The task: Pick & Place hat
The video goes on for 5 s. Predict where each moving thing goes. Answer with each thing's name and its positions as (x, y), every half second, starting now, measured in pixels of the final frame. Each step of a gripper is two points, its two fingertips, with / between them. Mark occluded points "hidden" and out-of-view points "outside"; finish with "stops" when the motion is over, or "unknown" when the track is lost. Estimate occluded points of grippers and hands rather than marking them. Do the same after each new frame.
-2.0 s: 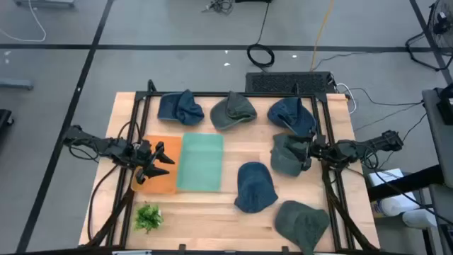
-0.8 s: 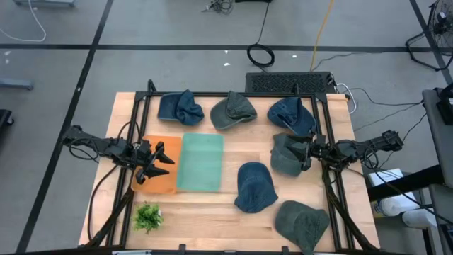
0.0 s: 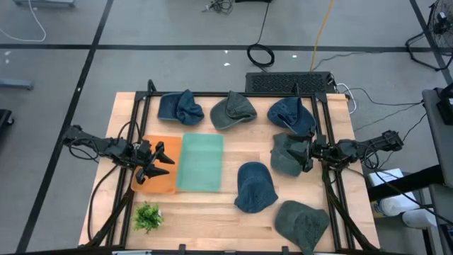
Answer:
robot's right gripper: (285, 151)/(287, 138) (288, 143)/(291, 129) (291, 137)/(294, 123) (290, 138)/(295, 124) (289, 147)/(293, 134) (290, 142)/(297, 131) (293, 135)/(303, 125) (294, 120)/(303, 110) (299, 110)/(308, 101) (293, 108)/(303, 98) (291, 117)/(300, 108)

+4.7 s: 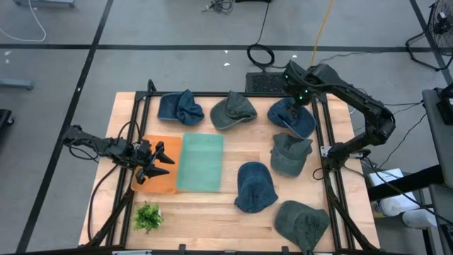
blue baseball cap: (292, 117) (292, 117) (292, 117) (292, 117) (292, 117) (291, 117) (290, 113) (287, 106) (279, 100) (263, 108) (254, 121)
robot's right gripper: (292, 112)/(301, 102) (289, 120)/(298, 111) (287, 126)/(295, 118) (284, 133)/(292, 124) (287, 130)/(292, 124) (291, 125)/(291, 125) (291, 122)/(291, 122) (294, 117)/(294, 117) (290, 113)/(290, 113) (279, 122)/(279, 122) (274, 136)/(274, 136)

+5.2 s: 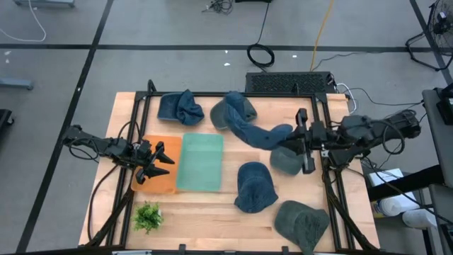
blue baseball cap: (253, 126) (249, 127) (250, 126) (244, 126) (235, 132) (225, 152) (222, 161) (219, 162) (219, 163) (219, 163) (202, 162)
robot's left gripper: (174, 164)/(169, 173) (174, 164)/(169, 173) (169, 157)/(162, 166) (155, 144)/(146, 154) (166, 137)/(160, 149) (182, 131)/(178, 145) (187, 130)/(181, 152) (205, 148)/(198, 169) (212, 156)/(207, 173) (209, 161)/(208, 164) (199, 156)/(198, 157)
robot's right gripper: (274, 141)/(274, 141) (270, 143)/(270, 143) (270, 141)/(270, 141) (267, 141)/(267, 141) (256, 148)/(256, 148) (249, 160)/(249, 160) (248, 168)/(248, 168) (247, 167)/(247, 167) (246, 168)/(246, 168) (246, 168)/(246, 168) (248, 161)/(246, 156)

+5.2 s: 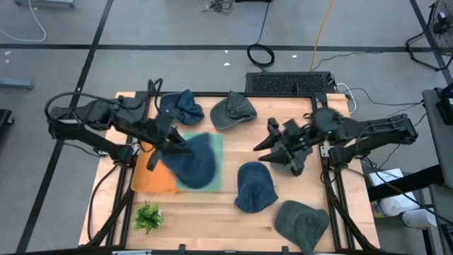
blue baseball cap: (191, 161) (180, 152) (165, 154) (158, 158) (156, 162) (154, 167) (155, 168) (158, 167) (161, 166) (162, 164) (163, 161)
robot's left gripper: (192, 149)/(192, 150) (178, 149)/(178, 151) (163, 154)/(163, 155) (152, 154)/(152, 155) (153, 165)/(153, 166) (154, 166)/(154, 167) (160, 159)/(160, 160) (170, 153)/(170, 154) (175, 150)/(175, 151) (176, 144)/(176, 145) (170, 141)/(175, 147)
robot's right gripper: (259, 158)/(255, 149) (274, 139)/(269, 129) (270, 141)/(266, 130) (268, 140)/(265, 129) (268, 140)/(265, 128) (268, 138)/(265, 127) stops

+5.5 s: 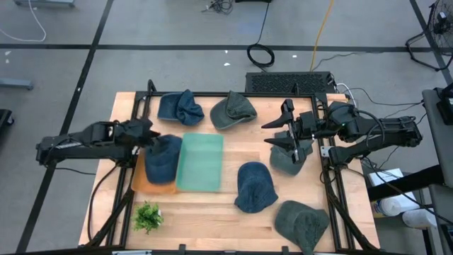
robot's left gripper: (161, 134)/(169, 142) (162, 135)/(169, 142) (167, 145)/(177, 149) (173, 145)/(183, 150) (165, 150)/(177, 156) (151, 148)/(165, 153) (152, 150)/(161, 155) (160, 146)/(169, 150) (173, 135)/(182, 141) (189, 129)/(187, 141) (189, 121)/(182, 135)
robot's right gripper: (264, 139)/(262, 128) (264, 139)/(262, 128) (264, 140)/(262, 128) (263, 141)/(261, 130) (263, 141)/(261, 130) (264, 141)/(261, 129) (264, 140)/(262, 129) (264, 140)/(261, 129) (264, 140)/(261, 128) (262, 139)/(260, 125) (255, 141)/(256, 128)

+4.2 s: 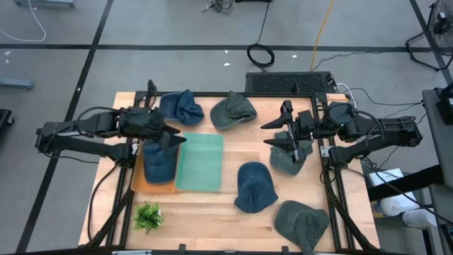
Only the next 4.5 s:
robot's left gripper: (181, 131)/(186, 139) (190, 125)/(184, 139) (189, 120)/(181, 135) stops
robot's right gripper: (264, 140)/(261, 128) (259, 139)/(258, 124) (254, 148)/(256, 136) (252, 151)/(253, 143) (250, 143)/(251, 138) (250, 148)/(252, 143) (250, 163)/(251, 157) (252, 172)/(251, 165) (253, 170)/(252, 169) (261, 165)/(261, 165)

